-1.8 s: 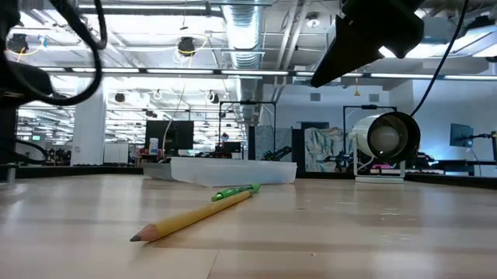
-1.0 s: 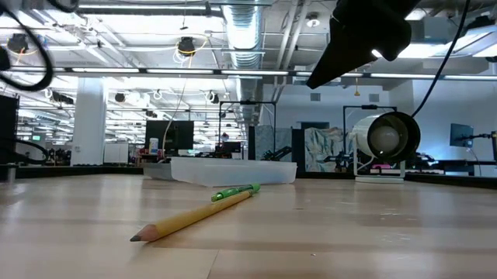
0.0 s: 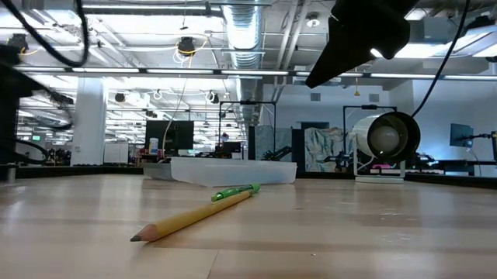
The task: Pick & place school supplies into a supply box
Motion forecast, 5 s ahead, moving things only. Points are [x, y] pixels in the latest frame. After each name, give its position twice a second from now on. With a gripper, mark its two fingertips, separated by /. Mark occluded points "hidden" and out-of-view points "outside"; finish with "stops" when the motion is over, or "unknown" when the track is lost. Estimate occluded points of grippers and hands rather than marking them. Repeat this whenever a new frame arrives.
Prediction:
green-handled scissors: hidden [68, 193] [68, 193] [68, 193] [68, 193] [65, 194] [63, 195] [65, 195] [68, 194] [75, 195] [78, 196]
robot's left gripper: outside [16, 182]/outside [29, 151]/[11, 158] [33, 146]/[8, 149] [14, 186]/outside outside outside outside outside outside outside

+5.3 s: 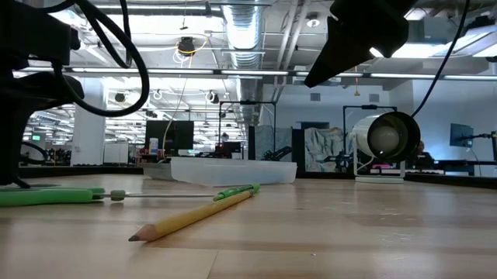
green-handled scissors: [77, 196] [74, 195] [70, 194] [69, 194] [69, 194] [69, 194] [76, 178] [111, 137] [171, 121] [206, 133] [217, 148]
robot's left gripper: [2, 187]/outside [21, 190]/outside [3, 207]/outside outside outside outside [11, 178]/outside [42, 138]/[26, 141] [138, 119]/[133, 122] [210, 131]/[210, 133] [217, 150]/[217, 152]

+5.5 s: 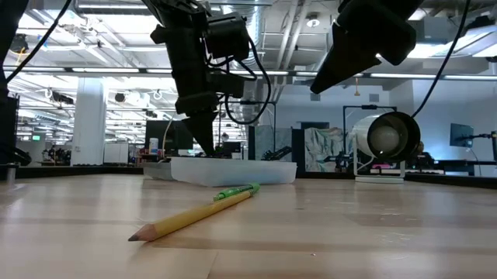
green-handled scissors: [228, 164] [235, 165] [235, 170] [232, 174] [229, 177] stops
robot's left gripper: [211, 152]/[211, 154] [220, 149]/[220, 152] [220, 160]/[221, 162] [199, 168]/[198, 169] [209, 162]/[209, 163] [211, 137]/[208, 137] [170, 88]/[156, 86] [92, 103]/[67, 110] [86, 105]/[68, 116] [82, 107]/[64, 118] [83, 107]/[64, 118]
robot's right gripper: [314, 90]/[315, 85] [313, 90]/[315, 85] [314, 90]/[315, 85] [313, 90]/[315, 85] [313, 90]/[315, 85] [313, 90]/[315, 85] [313, 90]/[315, 85] [304, 94]/[306, 89] [246, 112]/[246, 109] [241, 150]/[239, 144] [239, 155]/[235, 151]

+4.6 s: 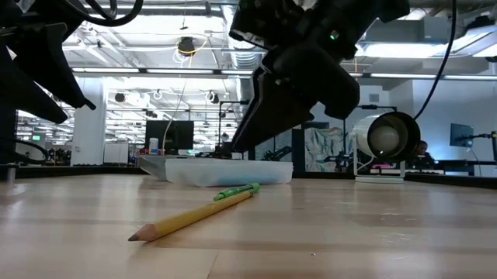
robot's right gripper: [238, 150]/[236, 144] [241, 156]/[235, 151] [283, 49]/[271, 53] outside/[270, 11] [242, 146]/[228, 144] [235, 163]/[228, 160] [244, 171]/[237, 168] [254, 172]/[246, 168] [270, 57]/[262, 60] outside/[279, 3] [263, 97]/[253, 97]

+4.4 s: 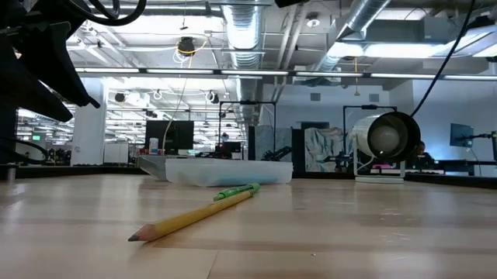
green pen: [237, 192] [237, 192] [237, 192] [234, 192] [232, 191] [232, 190] [237, 190] [242, 189] [251, 188] [255, 188] [260, 188]
robot's right gripper: outside/[279, 4] [271, 72]/[261, 73] [245, 168]/[236, 162] [242, 169]/[233, 164] [245, 201]/[236, 195] [247, 204]/[243, 200] [249, 204]/[248, 202] [263, 204]/[260, 202] [276, 200]/[276, 199] [295, 202]/[295, 202] [284, 194]/[280, 192]

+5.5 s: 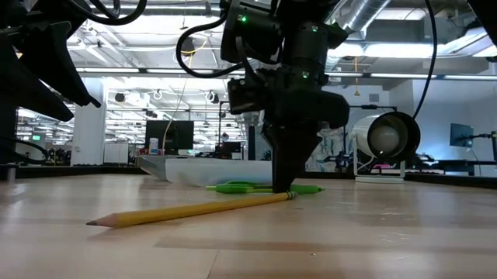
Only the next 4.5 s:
green pen: [265, 188] [265, 188] [265, 188] [265, 188] [274, 177] [273, 171] [259, 142] [246, 125] [235, 125] [237, 138]
robot's right gripper: [282, 198]/[281, 197] [282, 196]/[281, 196] [282, 196]/[282, 196] [283, 196]/[282, 196] [288, 181]/[288, 181] [287, 175]/[286, 175] [278, 150]/[278, 149] [253, 123]/[253, 123] [242, 128]/[242, 128] [244, 142]/[244, 142]

